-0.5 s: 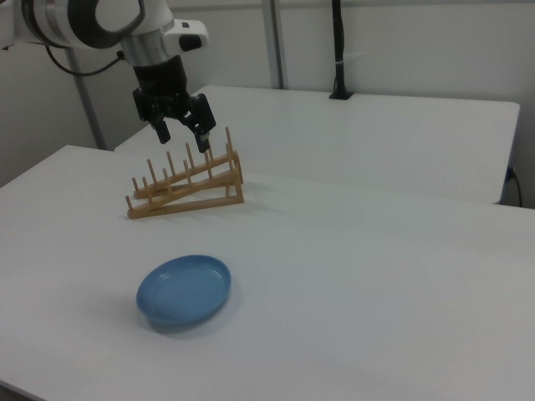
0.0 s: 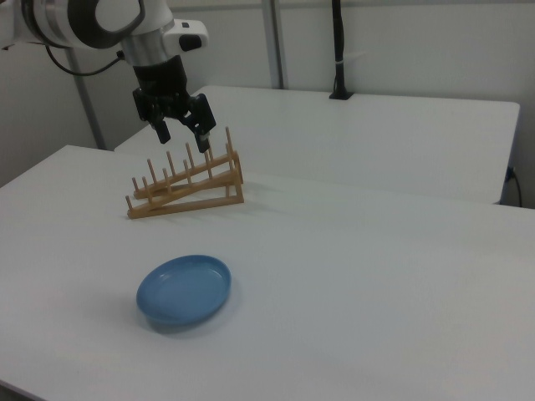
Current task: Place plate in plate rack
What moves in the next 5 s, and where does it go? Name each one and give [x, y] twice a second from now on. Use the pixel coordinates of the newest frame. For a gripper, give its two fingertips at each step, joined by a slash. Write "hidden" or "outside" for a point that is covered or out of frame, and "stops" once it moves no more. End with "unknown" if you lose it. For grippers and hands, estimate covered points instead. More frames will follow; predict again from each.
blue plate: [184, 290] [184, 290] [184, 290] [184, 290] [184, 290] [184, 290] [185, 289] [188, 284] [191, 279] [195, 263] [206, 204]
gripper: [204, 150]/[169, 142] [204, 150]/[169, 142] [205, 150]/[169, 142] [207, 148]/[167, 145] [213, 178]/[170, 178] [235, 232]/[194, 231] [252, 269]/[214, 267] [252, 281]/[223, 279] [241, 290]/[234, 290] [241, 269]/[237, 269] [244, 194]/[242, 194]

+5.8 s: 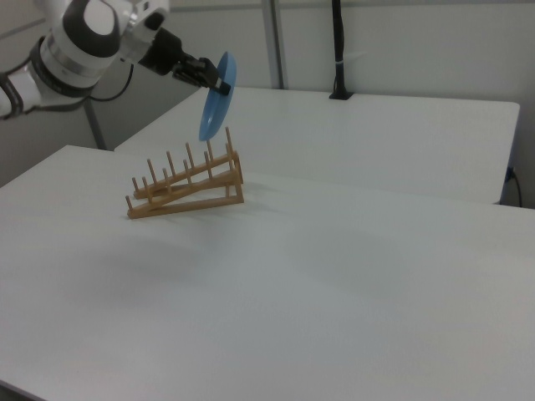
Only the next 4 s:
blue plate: [217, 96] [214, 103] [212, 111] [214, 120] [218, 131] [221, 137] stops
gripper: [228, 91]/[227, 91] [210, 89]/[210, 89] [210, 106]/[209, 106] [214, 129]/[214, 129] [218, 127]/[212, 125] [205, 99]/[196, 87] [166, 108]/[161, 92] [152, 129]/[136, 114] [191, 138]/[158, 129]

